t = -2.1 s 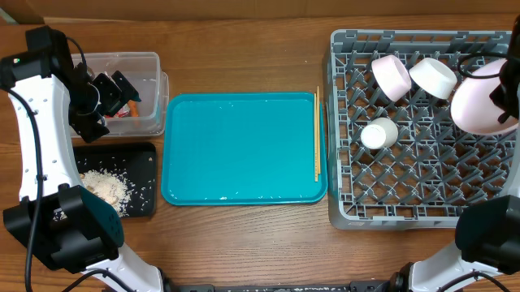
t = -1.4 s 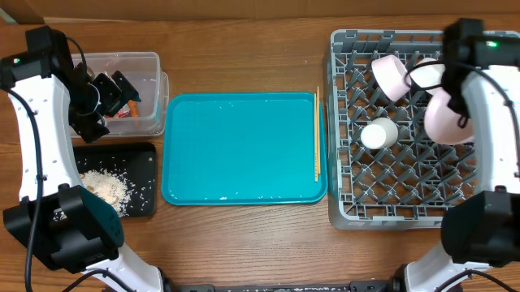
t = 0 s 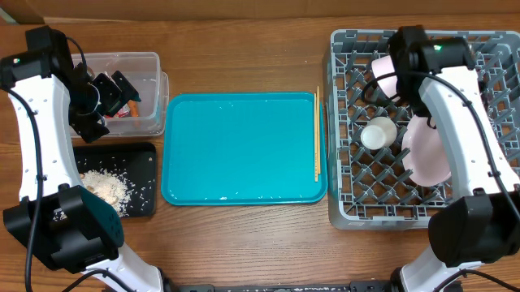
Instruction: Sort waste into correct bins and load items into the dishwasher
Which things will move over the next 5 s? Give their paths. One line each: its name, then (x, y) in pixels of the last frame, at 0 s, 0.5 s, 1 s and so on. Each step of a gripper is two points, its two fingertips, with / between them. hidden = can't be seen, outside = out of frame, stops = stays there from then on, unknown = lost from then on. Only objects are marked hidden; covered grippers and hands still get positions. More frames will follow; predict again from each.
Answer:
right gripper: (431, 127)/(437, 127) (386, 131)/(398, 130) (342, 135)/(358, 134) (297, 140)/(318, 138) (301, 149)/(320, 145) (304, 159)/(321, 153) (305, 163)/(322, 155) (305, 161)/(322, 152) (304, 161)/(321, 152) (302, 163)/(318, 155) (301, 164)/(314, 157)

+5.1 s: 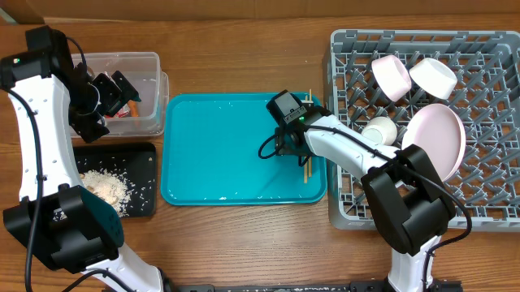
wooden chopstick: (310, 133) (308, 133) (305, 134) (303, 134) (303, 134) (303, 134) (304, 134) (305, 134) (312, 128) (329, 110) (354, 108)
right gripper: (301, 165)/(314, 157) (300, 157)/(312, 153) (298, 149)/(310, 149) (297, 141)/(308, 144) (297, 141)/(308, 144) (297, 141)/(307, 144) (298, 142)/(308, 145) (302, 144)/(309, 146) (309, 136)/(314, 137) (326, 116)/(332, 116) (351, 114)/(357, 114)

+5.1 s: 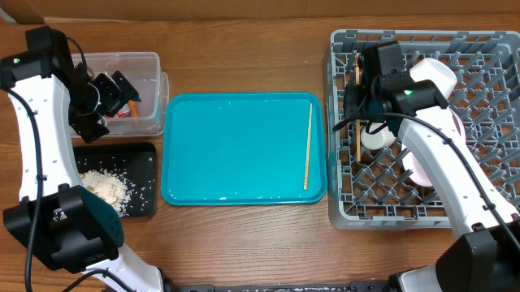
wooden chopstick: (357, 108) (354, 114) (347, 122) (350, 135) stops
wooden chopstick: (308, 147) (308, 147) (308, 147) (308, 147) (308, 147) (308, 147) (304, 143) (309, 117) (358, 101) (357, 109) (347, 125)
right gripper: (354, 114)/(361, 114) (350, 118)/(357, 118) (341, 122)/(349, 123) (325, 128)/(337, 128) (307, 152)/(319, 152) (303, 156)/(314, 156) (302, 152)/(307, 152) (306, 124)/(312, 124) (355, 108)/(361, 108) (355, 112)/(364, 113) (348, 113)/(365, 114)

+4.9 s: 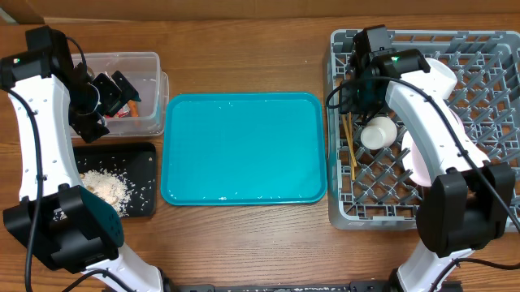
right gripper: (348, 115)/(364, 117) (351, 96)/(370, 97) (353, 91)/(374, 92) (357, 89)/(386, 92) (465, 144)/(518, 146) (404, 156)/(451, 150) (383, 162)/(428, 155) (371, 165)/(415, 160) stops

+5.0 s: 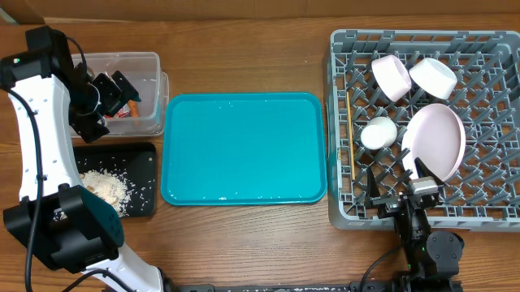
left gripper: (108, 131)/(139, 99) (107, 127)/(148, 89) (101, 170)/(158, 156) (123, 242)/(173, 228) (127, 171)/(173, 170) (146, 167)/(188, 165) (145, 170)/(191, 170) stops

